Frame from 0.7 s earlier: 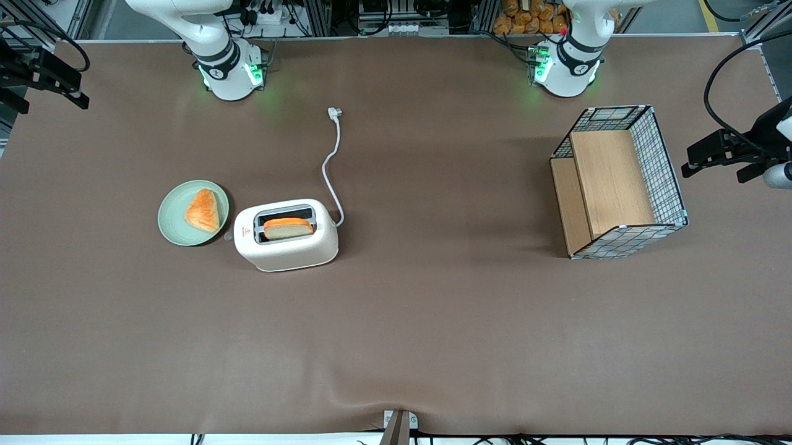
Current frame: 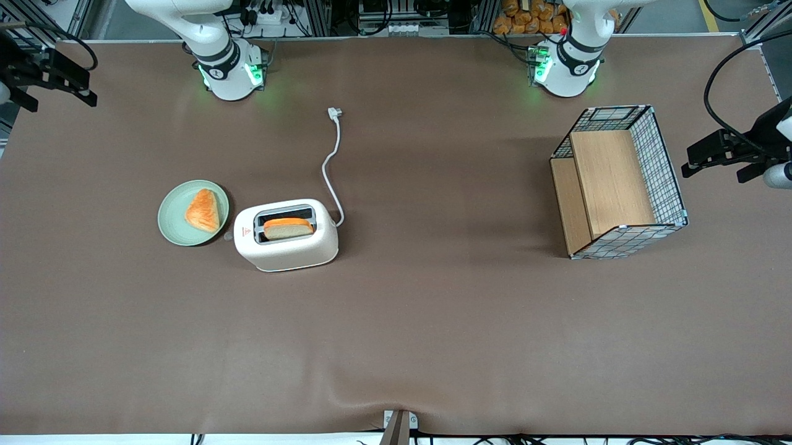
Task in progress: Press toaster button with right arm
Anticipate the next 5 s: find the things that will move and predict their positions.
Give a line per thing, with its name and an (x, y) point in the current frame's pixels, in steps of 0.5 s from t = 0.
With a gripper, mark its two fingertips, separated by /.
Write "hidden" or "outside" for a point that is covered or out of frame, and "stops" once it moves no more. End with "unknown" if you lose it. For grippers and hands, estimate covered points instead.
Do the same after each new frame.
gripper: (41, 108)/(94, 103) (66, 129)/(115, 123) (123, 160)/(142, 156) (162, 185)/(162, 185) (192, 213)/(192, 213) (205, 229)/(205, 229) (215, 229)/(215, 229) (220, 234)/(220, 234) (226, 235)/(226, 235) (230, 236)/(230, 236) (233, 237)/(233, 237)

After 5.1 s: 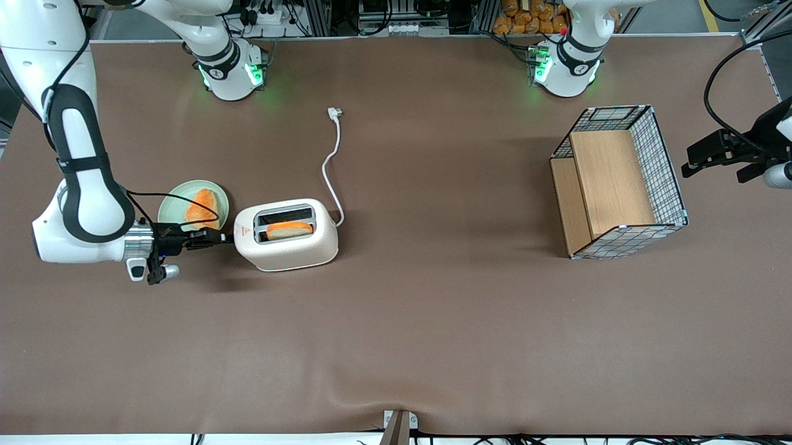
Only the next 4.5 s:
gripper: (234, 238)/(234, 238) (237, 240)/(237, 240) (238, 241)/(238, 241) (238, 242)/(238, 242) (237, 238)/(237, 237) (223, 233)/(223, 233) (200, 225)/(200, 225) (180, 197)/(180, 197) (146, 166)/(149, 165) (101, 141)/(130, 137)

